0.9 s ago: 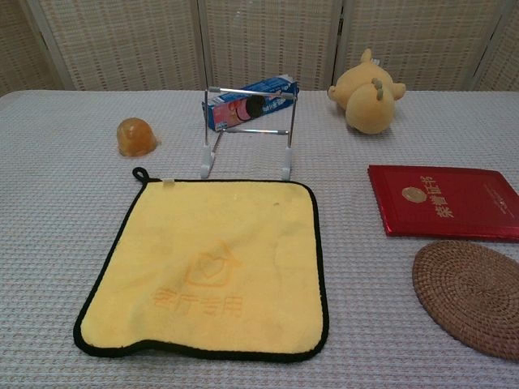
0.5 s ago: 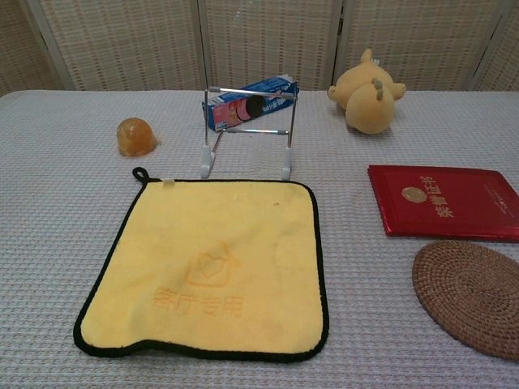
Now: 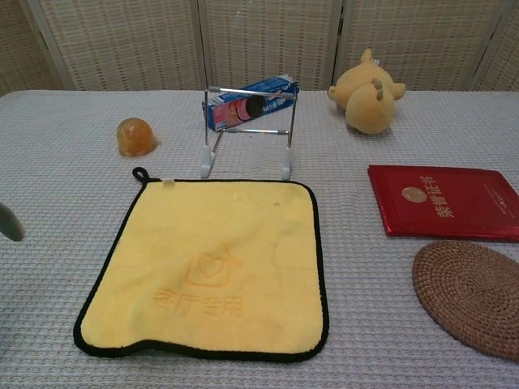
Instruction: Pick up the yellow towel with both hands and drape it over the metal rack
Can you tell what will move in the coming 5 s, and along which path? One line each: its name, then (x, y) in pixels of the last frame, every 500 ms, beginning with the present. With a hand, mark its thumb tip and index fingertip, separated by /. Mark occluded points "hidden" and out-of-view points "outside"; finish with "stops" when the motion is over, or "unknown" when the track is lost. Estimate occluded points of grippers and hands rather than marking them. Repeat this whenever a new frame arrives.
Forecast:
left robot hand: (0, 308)/(19, 237) (52, 356)/(98, 291) (79, 360)/(121, 298) (93, 359)/(131, 299) (105, 352)/(136, 295) (113, 318)/(132, 289) (118, 304)/(123, 288) (118, 305)/(124, 289) (114, 305)/(118, 289) (110, 306)/(114, 289) (110, 306)/(114, 289)
right robot hand: outside outside outside outside outside outside outside (495, 244)/(447, 189) (383, 312)/(354, 279) (325, 342)/(307, 318) (324, 354)/(302, 327)

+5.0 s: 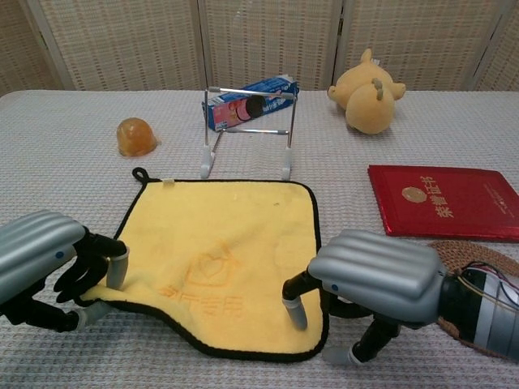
yellow towel with dark backing: (217, 263) (214, 261) (213, 243) (215, 182) (225, 115) (233, 94) (237, 90) (237, 88) (237, 92) (237, 106) (234, 135)
left robot hand: (110, 306)/(114, 289) (109, 304)/(111, 286) (114, 269)/(113, 252) (139, 142)/(134, 121) (159, 40)/(152, 18) (175, 12)/(169, 0) (185, 9)/(178, 0) (188, 10)/(181, 0) (189, 19)/(186, 5) (195, 36)/(191, 6) (198, 58)/(193, 0)
right robot hand: (324, 354)/(302, 327) (305, 347)/(285, 324) (292, 308)/(285, 290) (284, 187)/(283, 166) (287, 66)/(291, 41) (288, 25)/(292, 3) (289, 17)/(293, 0) (288, 15)/(292, 0) (288, 21)/(289, 4) (292, 30)/(290, 1) (302, 45)/(292, 0)

